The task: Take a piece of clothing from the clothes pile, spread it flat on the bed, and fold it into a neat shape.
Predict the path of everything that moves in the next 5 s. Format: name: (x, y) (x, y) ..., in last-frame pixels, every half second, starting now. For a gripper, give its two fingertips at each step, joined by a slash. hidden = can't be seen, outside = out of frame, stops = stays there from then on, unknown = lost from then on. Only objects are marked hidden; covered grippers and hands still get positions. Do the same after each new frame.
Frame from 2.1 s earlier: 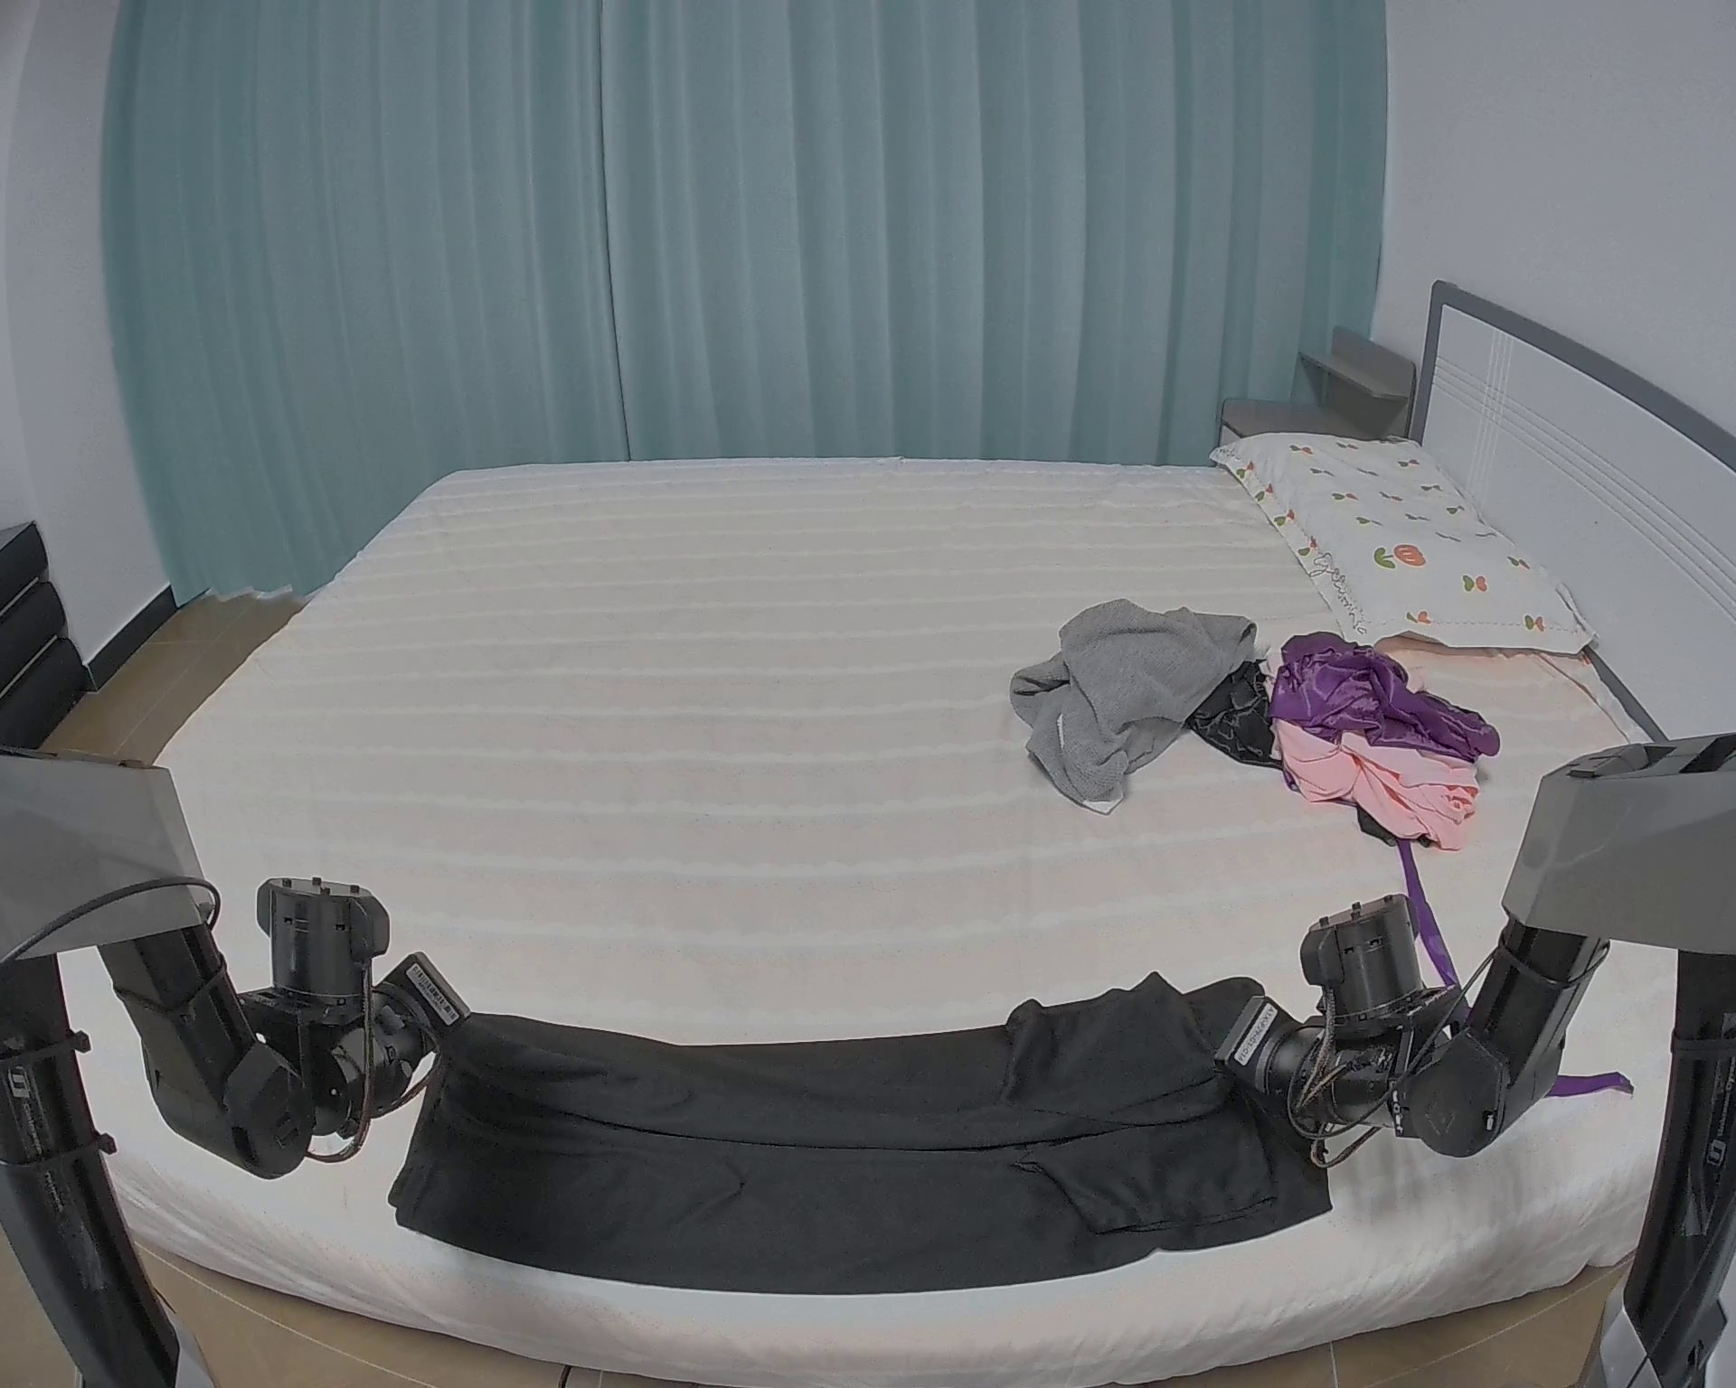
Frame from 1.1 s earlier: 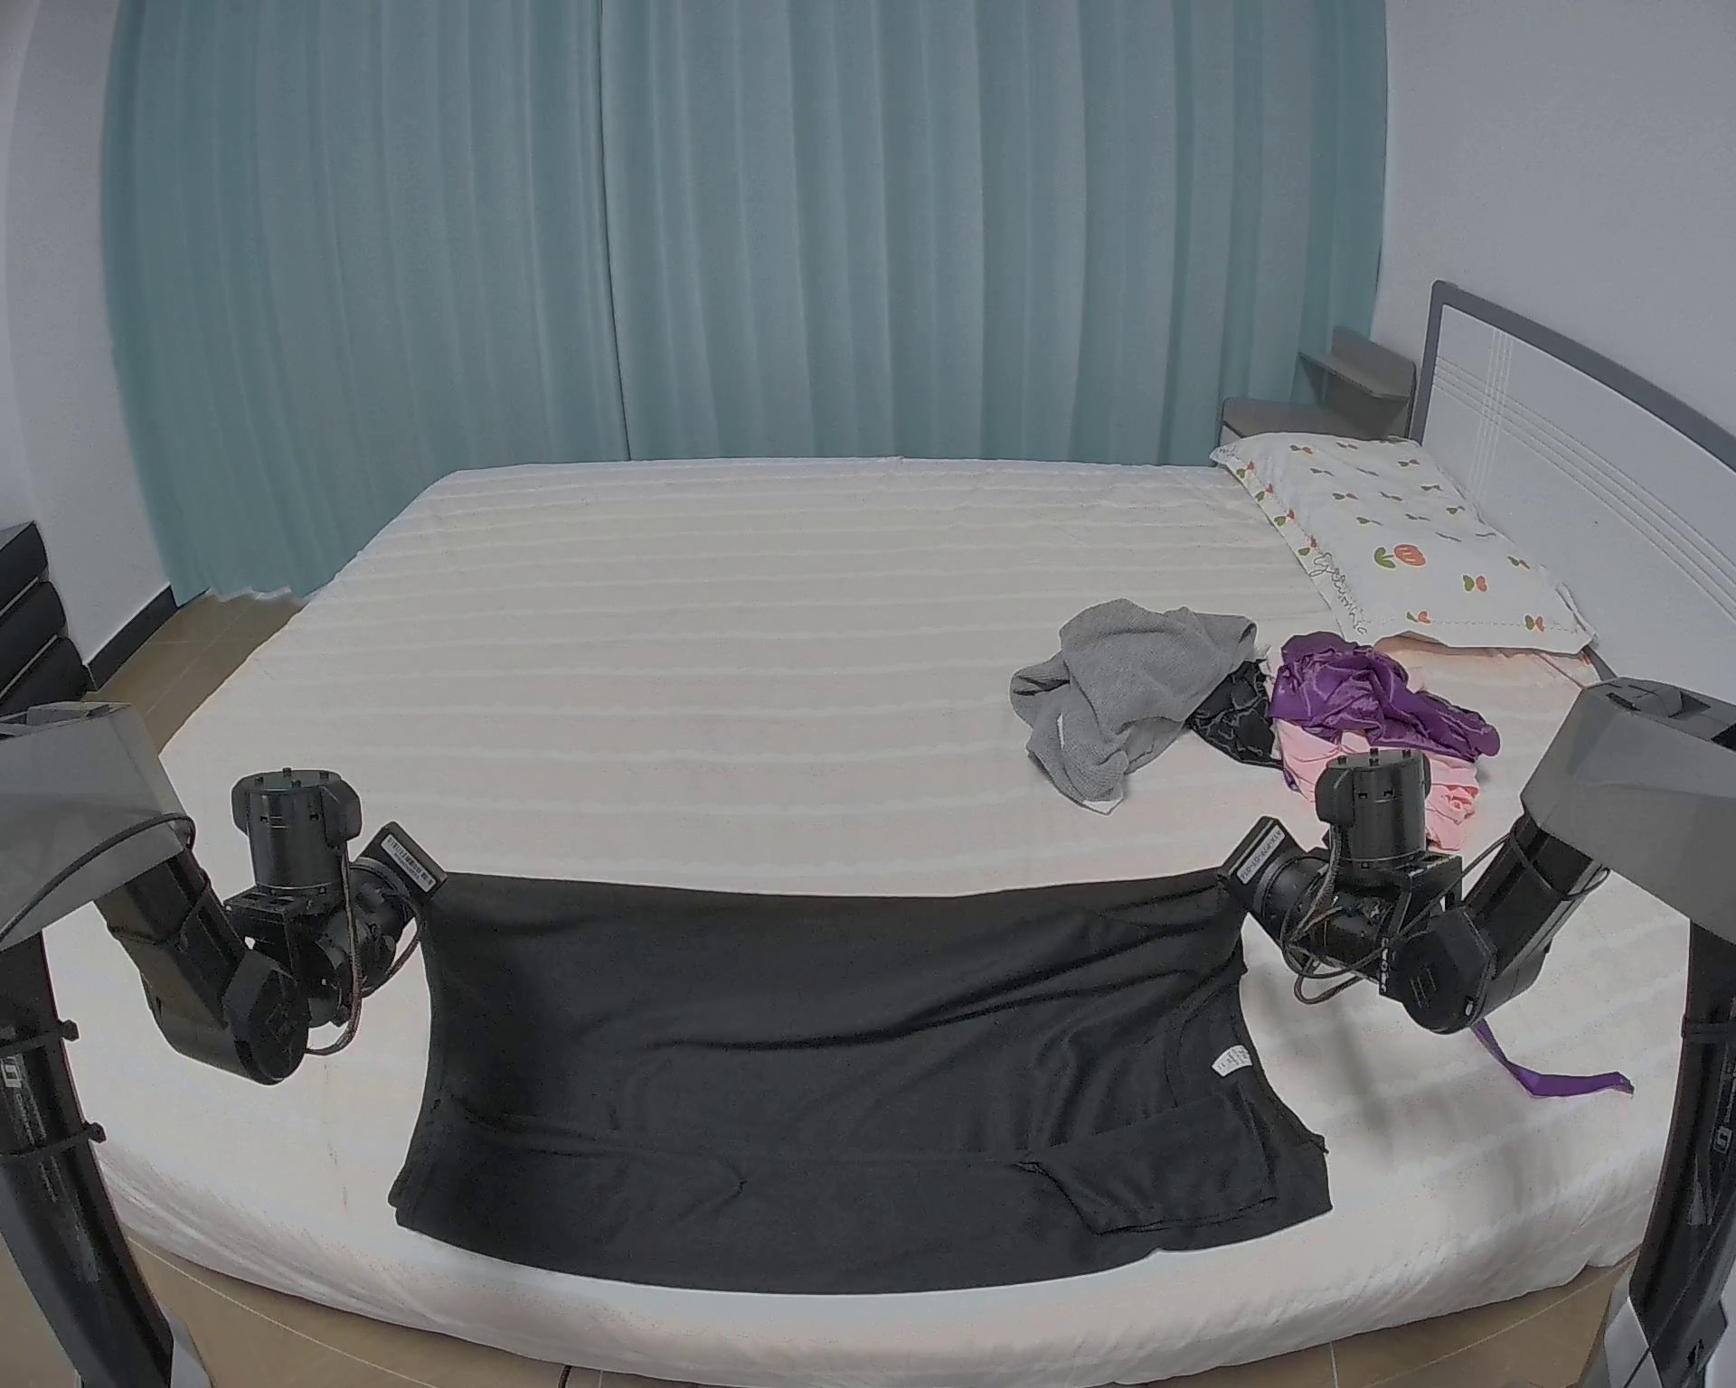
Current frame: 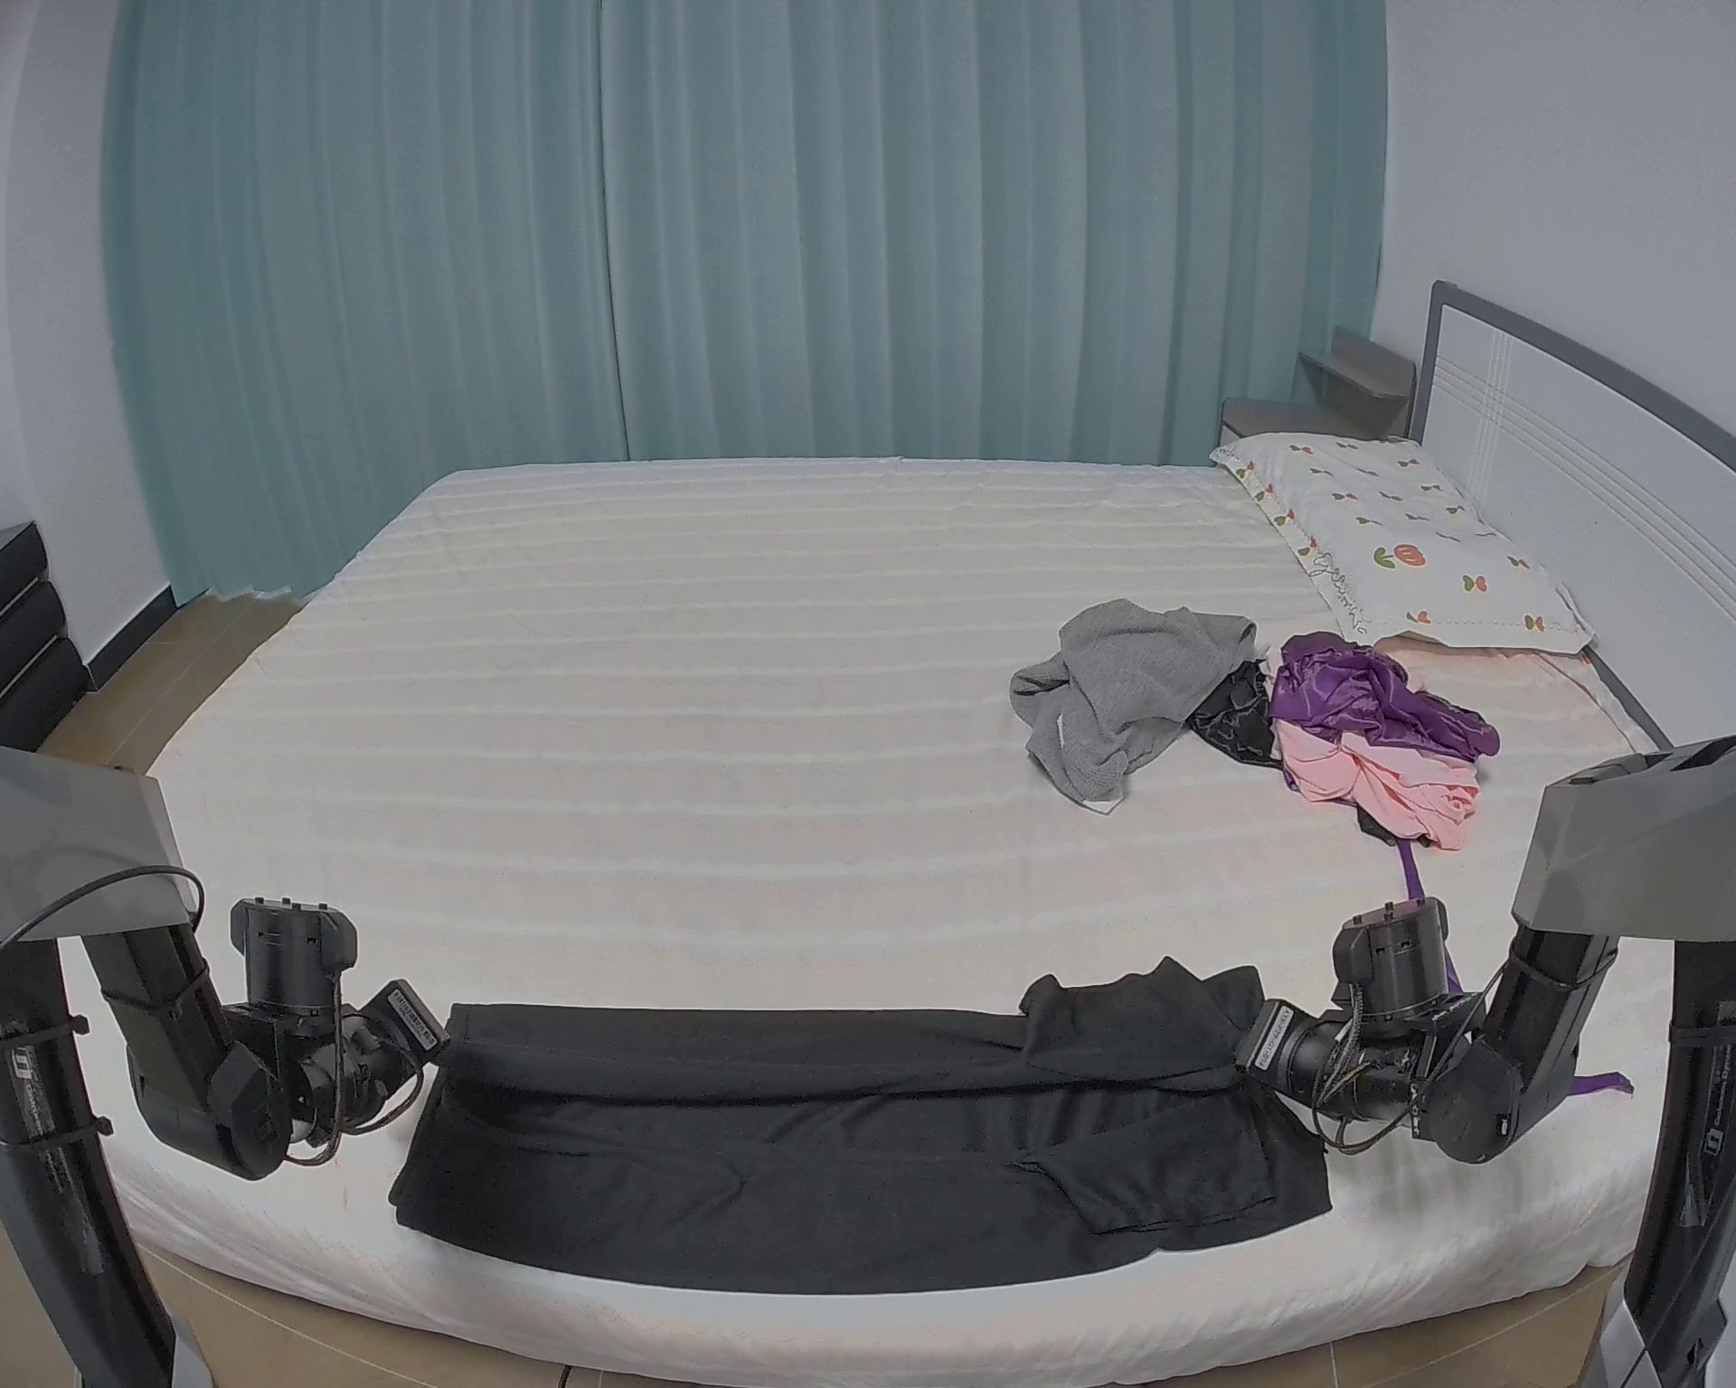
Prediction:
robot's left gripper: (420, 1039)/(424, 1035) (381, 1103)/(458, 1038) (386, 1038)/(462, 965) (442, 1023)/(499, 973) (456, 993)/(460, 989) (440, 992)/(444, 988) (438, 1008)/(457, 986) (411, 1034)/(472, 954) stops
robot's right gripper: (1245, 1050)/(1251, 1053) (1231, 1079)/(1260, 1092) (1207, 969)/(1290, 1019) (1210, 946)/(1283, 997) (1201, 957)/(1272, 1008) (1237, 982)/(1240, 985) (1231, 963)/(1262, 991) (1170, 979)/(1247, 1021) (1145, 1019)/(1229, 1049) (1187, 1070)/(1203, 1075) (1216, 1095)/(1221, 1096)

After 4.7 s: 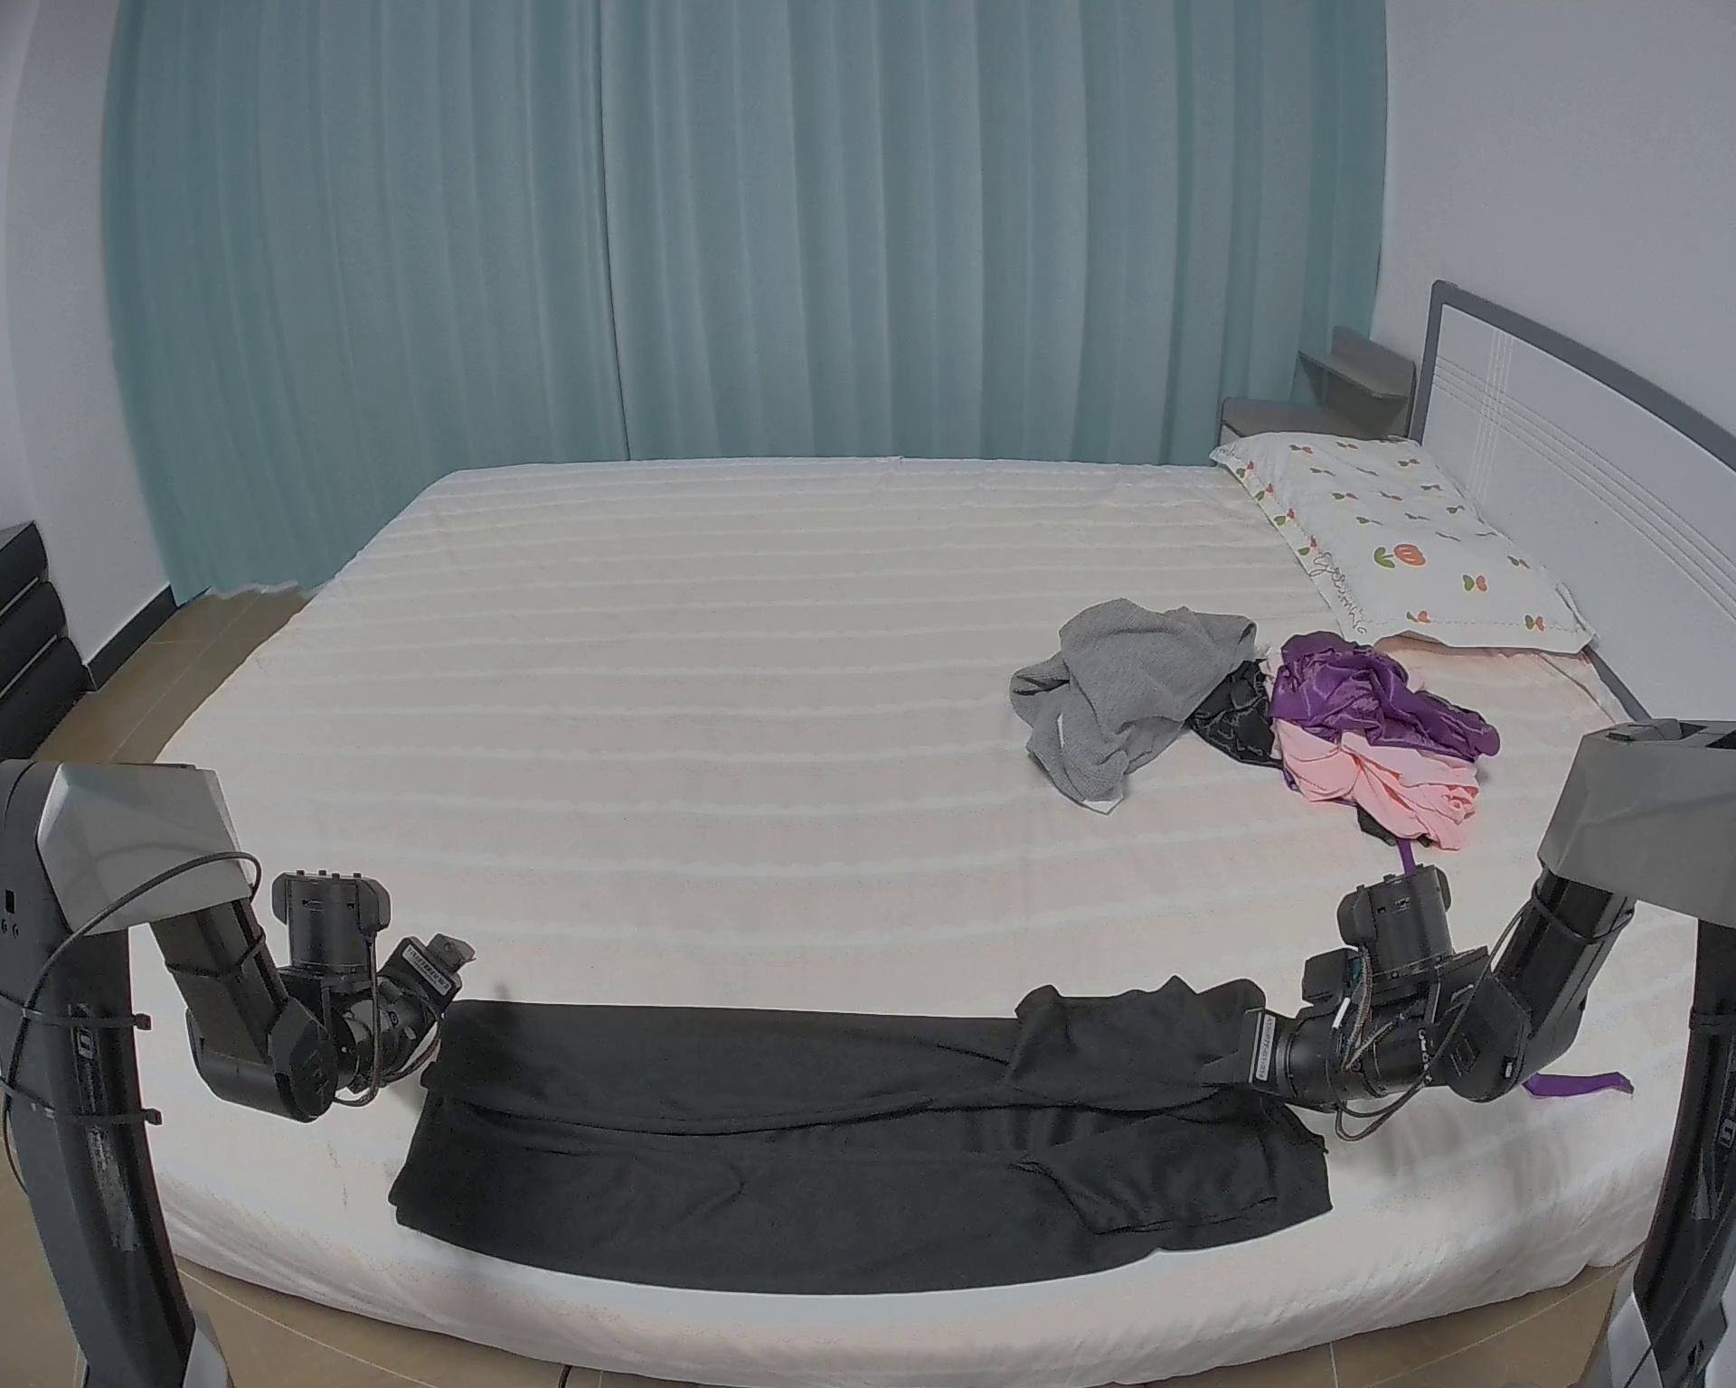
robot's left gripper: (405, 1037)/(466, 956) (403, 1036)/(466, 953) (390, 1092)/(466, 1016) (435, 1099)/(464, 1076) (435, 1062)/(440, 1058) (433, 1055)/(437, 1051) (433, 1056)/(438, 1052) (436, 1044)/(441, 1039) (468, 982)/(472, 978) (428, 1019)/(497, 945) (460, 1021)/(489, 996)
robot's right gripper: (1204, 1077)/(1209, 1078) (1220, 1106)/(1226, 1107) (1192, 1072)/(1281, 1102) (1217, 1060)/(1301, 1124) (1186, 1062)/(1277, 1126) (1224, 1092)/(1229, 1095) (1240, 1098)/(1245, 1101) (1211, 1098)/(1292, 1137) (1228, 983)/(1314, 1041) (1231, 941)/(1306, 1006) (1230, 951)/(1302, 1015)

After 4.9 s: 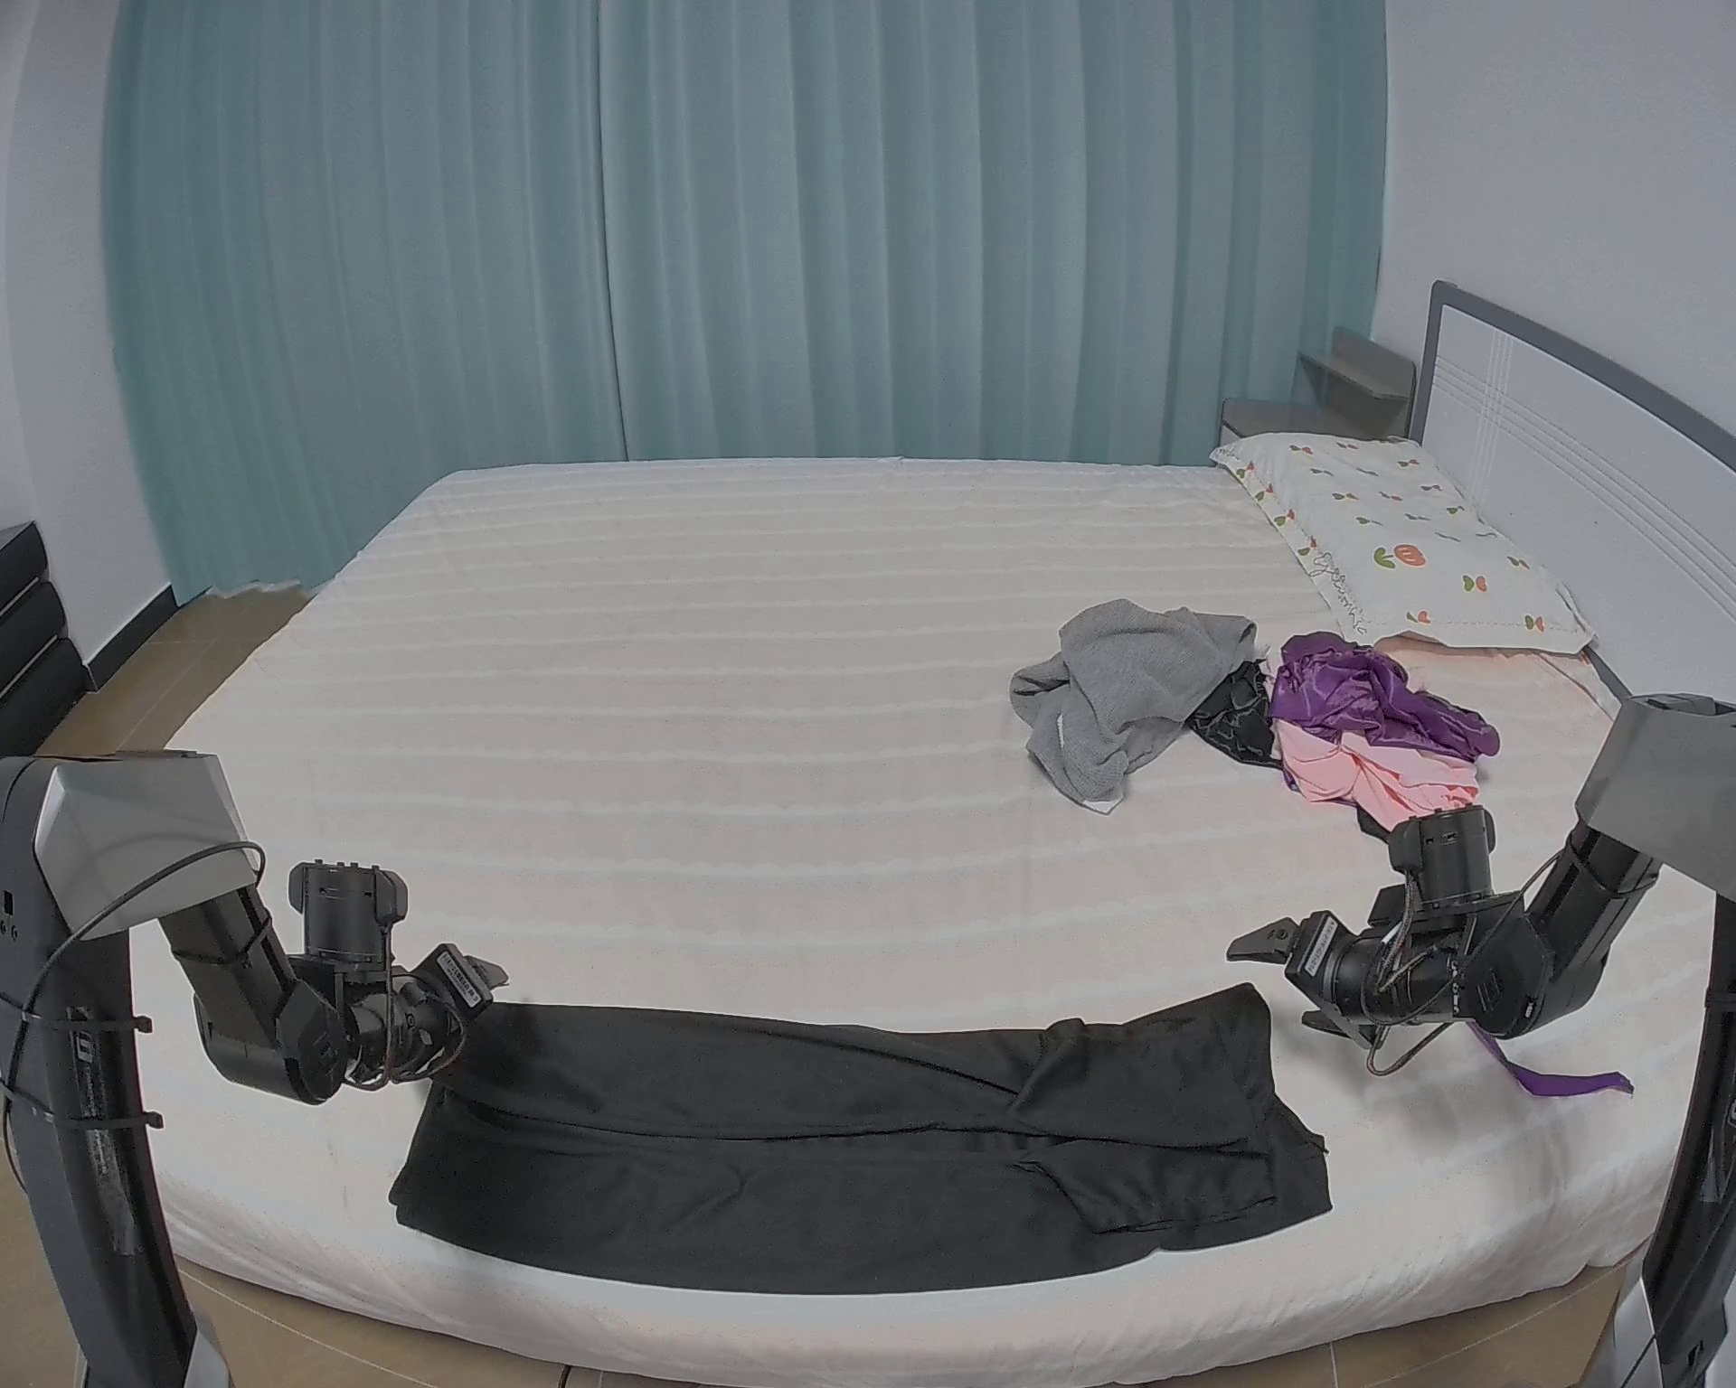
black T-shirt: (863, 1144) (863, 1144) (864, 1142) (867, 1140) (867, 1139) (866, 1141) (865, 1134) (865, 1115) (865, 1101) stops
robot's left gripper: (446, 1031)/(504, 979) (448, 1010)/(452, 1006) (448, 1012)/(452, 1008) (447, 1014)/(451, 1009) (447, 1012)/(451, 1007) (417, 1052)/(483, 971) (413, 1079)/(477, 993) (411, 1112)/(472, 1024) (404, 1088)/(464, 1003) (418, 1058)/(507, 1020) (435, 1038)/(535, 1029)
robot's right gripper: (1233, 954)/(1306, 1018) (1211, 958)/(1276, 1014) (1253, 978)/(1256, 981) (1277, 976)/(1281, 980) (1290, 974)/(1293, 978) (1262, 954)/(1324, 1024) (1293, 980)/(1337, 1070) (1288, 1011)/(1329, 1101) (1281, 1022)/(1324, 1110) (1275, 1022)/(1318, 1107) (1264, 1039)/(1311, 1120)

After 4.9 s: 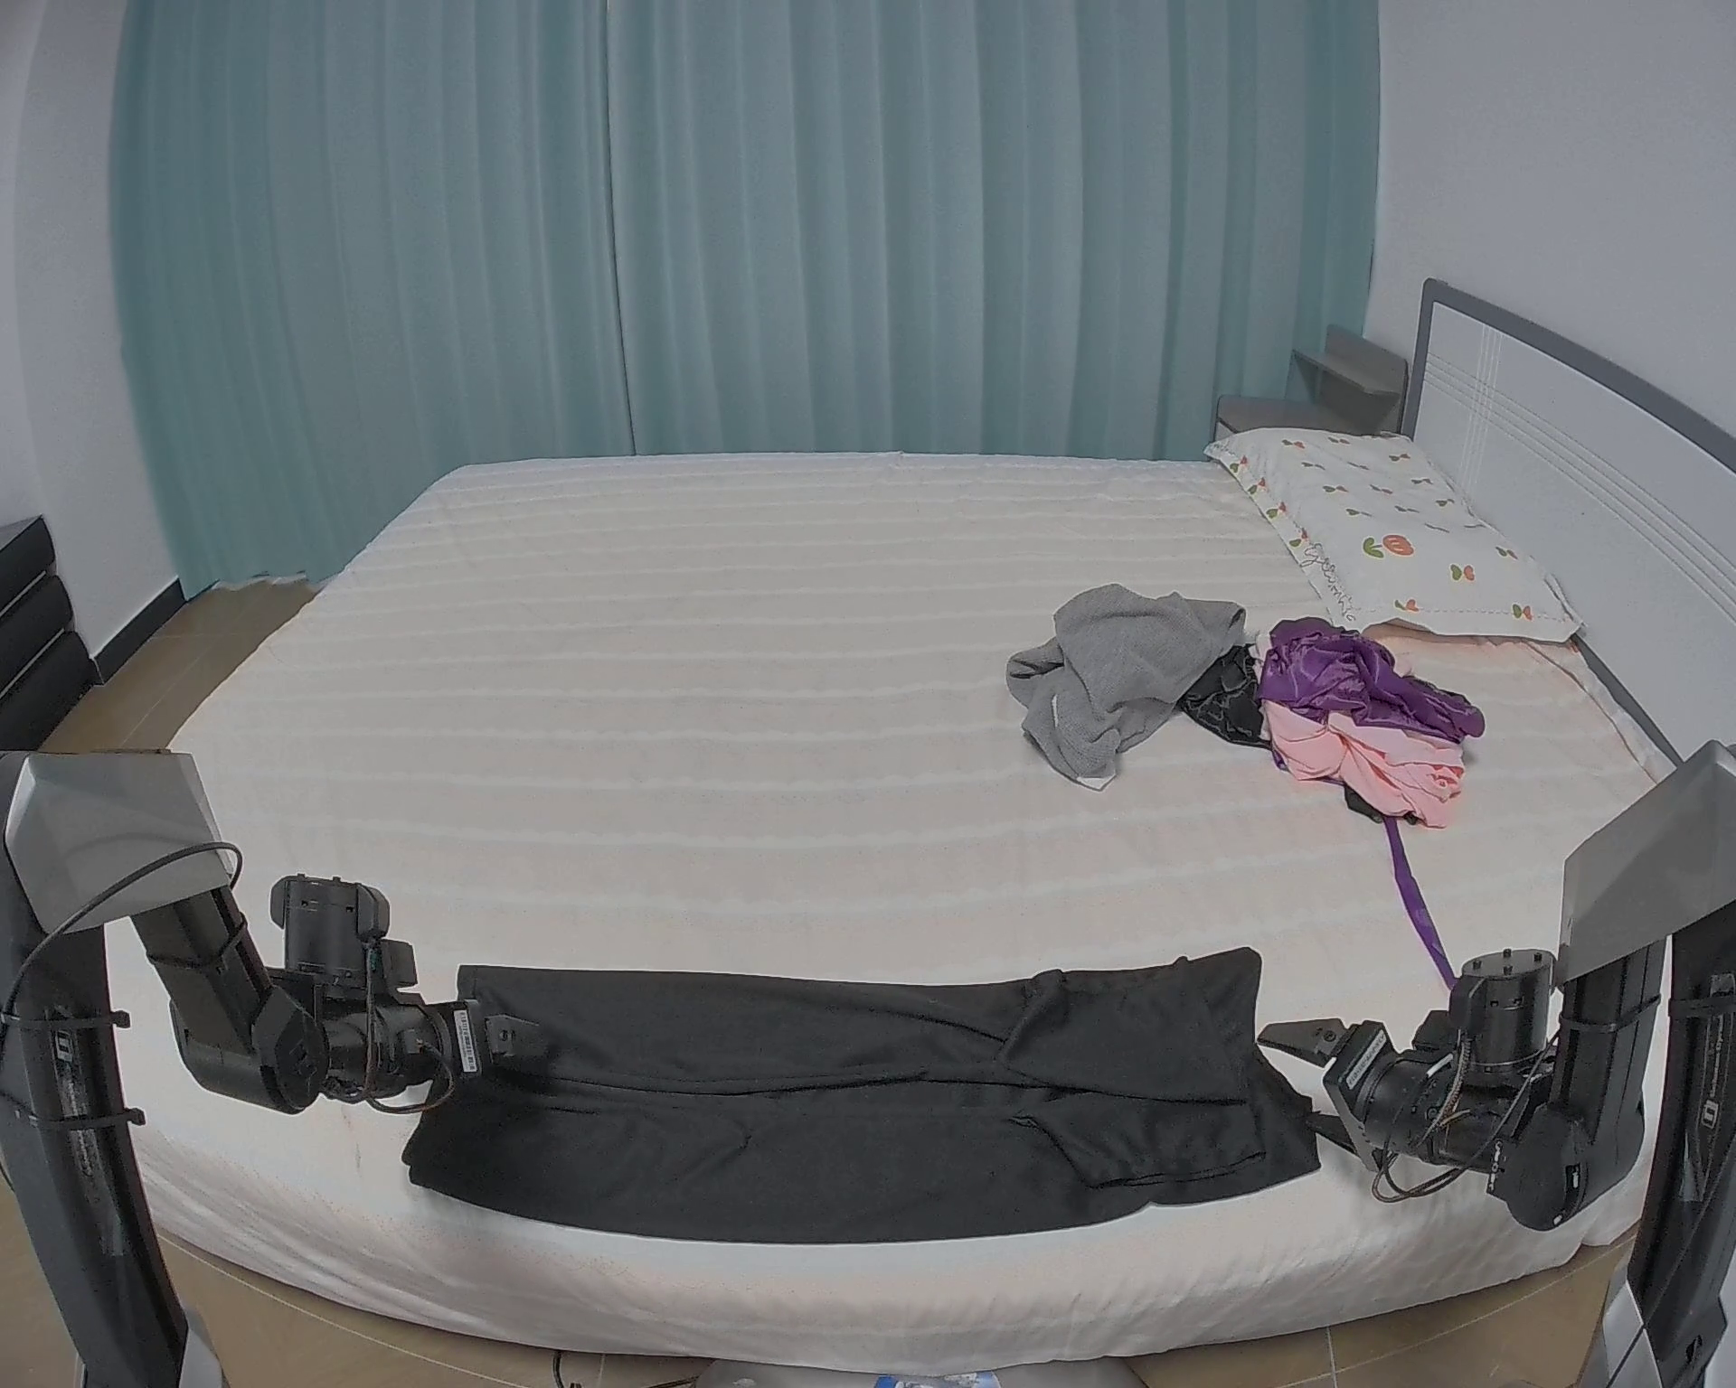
black T-shirt: (865, 1101) (865, 1101) (865, 1101) (865, 1096) (865, 1075) (867, 1060) (834, 1057) (783, 1059) (737, 1065) (691, 1073) (646, 1082)
robot's left gripper: (433, 1044)/(533, 1034) (442, 1052)/(541, 1042) (488, 1054)/(496, 1053) (487, 1053)/(495, 1052) (487, 1041)/(495, 1039) (502, 1011)/(509, 1009) (508, 988)/(515, 985) (542, 958)/(550, 956) (608, 947)/(617, 944) (700, 942)/(709, 939) (733, 964)/(821, 927)

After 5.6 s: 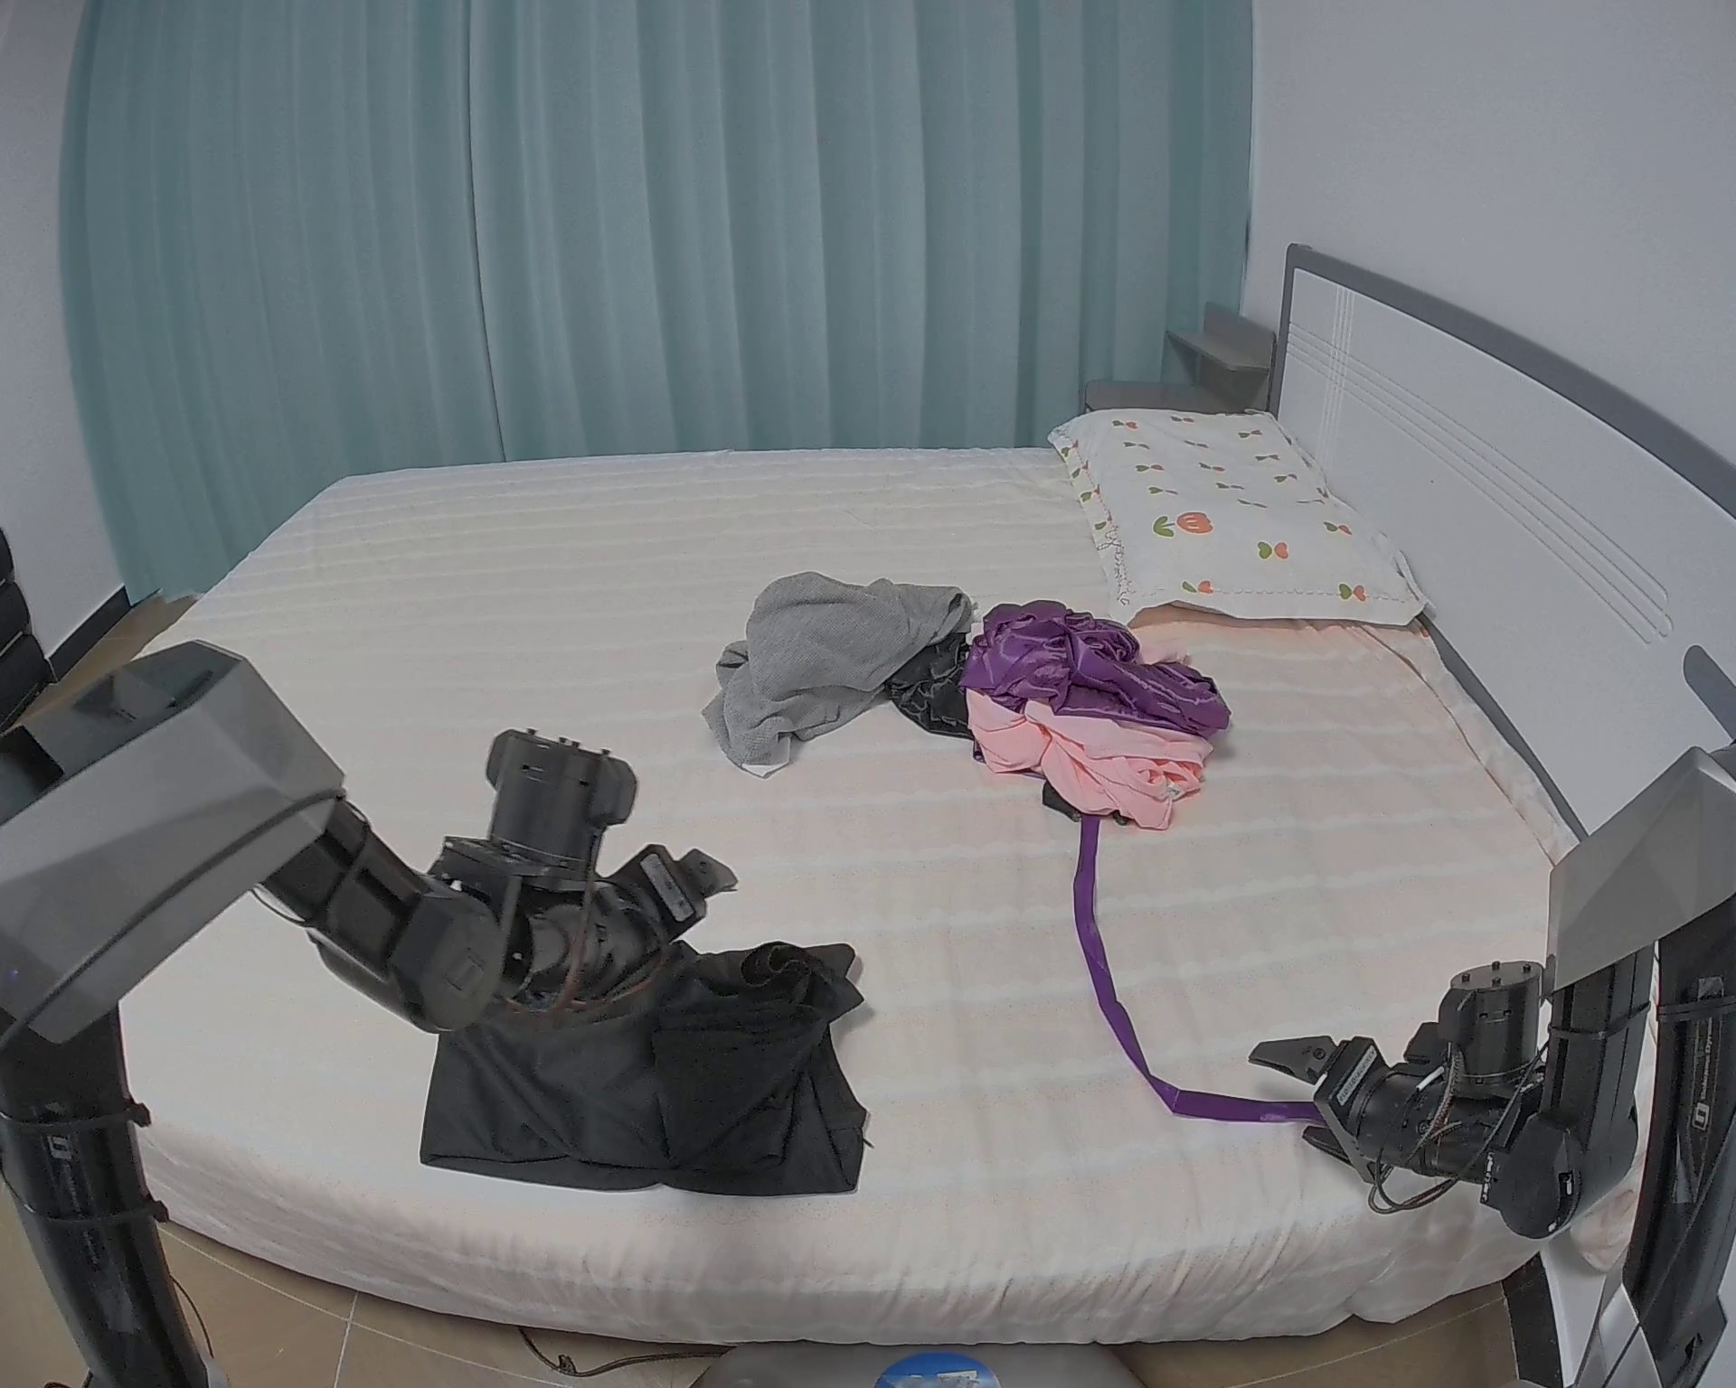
black T-shirt: (646, 1073) (709, 1073) (772, 1073) (836, 1073) (863, 1083) (887, 1087) (914, 1089) (955, 1099) stops
robot's left gripper: (627, 961)/(728, 883) (532, 1066)/(593, 964) (483, 1104)/(533, 1000) stops
robot's right gripper: (1256, 1055)/(1308, 1132) (1256, 1059)/(1311, 1134) (1247, 1045)/(1309, 1117) (1071, 1055)/(1174, 1089) (942, 1012)/(1066, 1035) (898, 1044)/(1027, 1045) (929, 1045)/(1061, 1040) (1015, 1081)/(1147, 1064) (1130, 1099)/(1258, 1084) (1171, 1080)/(1287, 1081) (1144, 1080)/(1210, 1083)

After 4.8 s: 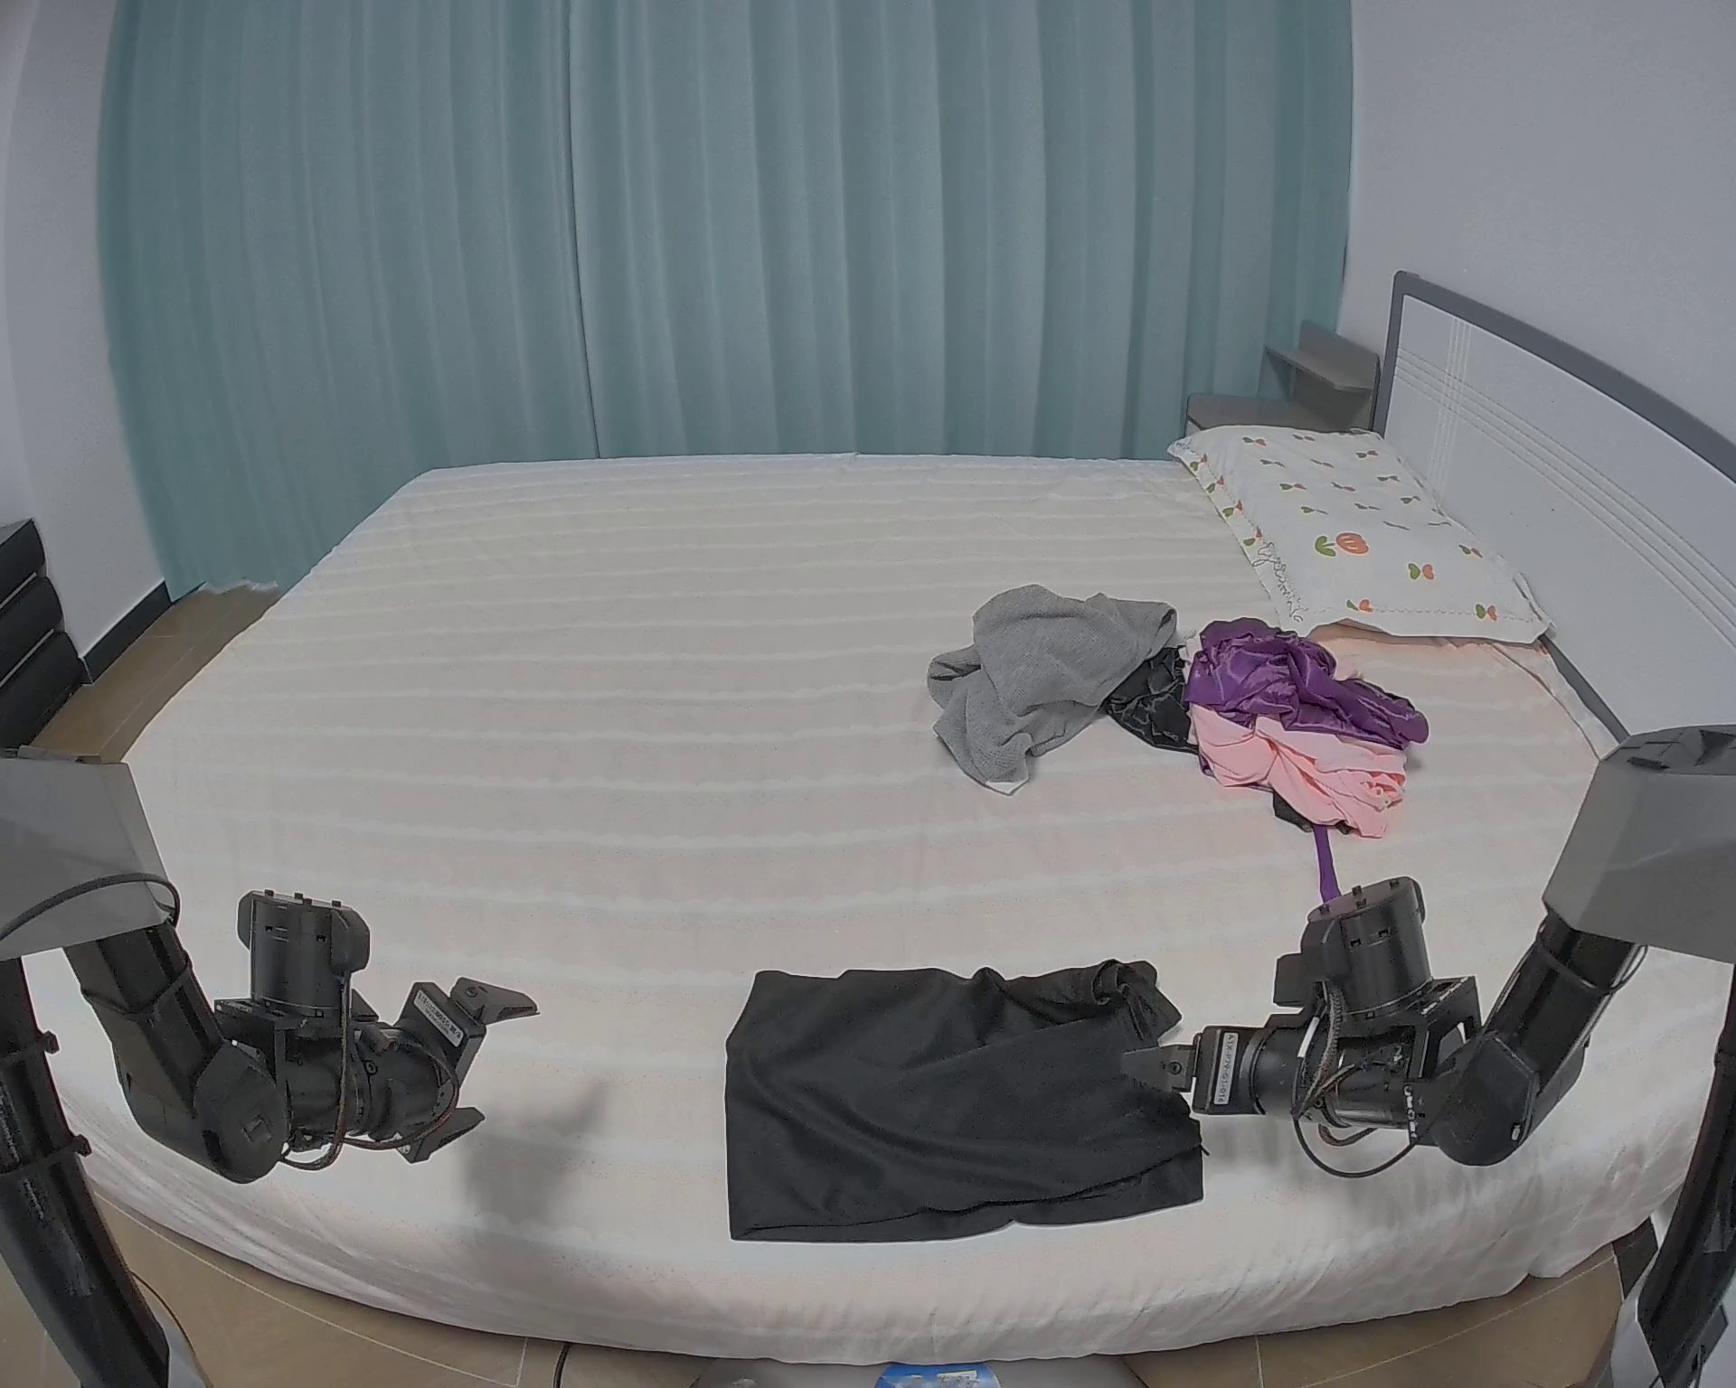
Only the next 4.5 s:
robot's right gripper: (1131, 1062)/(1242, 1066) (1205, 1115)/(1211, 1115) (1201, 1117)/(1213, 1118) (1116, 1109)/(1198, 1118) (1192, 1145)/(1199, 1145) (1178, 1138)/(1235, 1140) (1112, 961)/(1202, 988) (1072, 934)/(1157, 964) (1118, 956)/(1123, 957) (1171, 935)/(1176, 937)

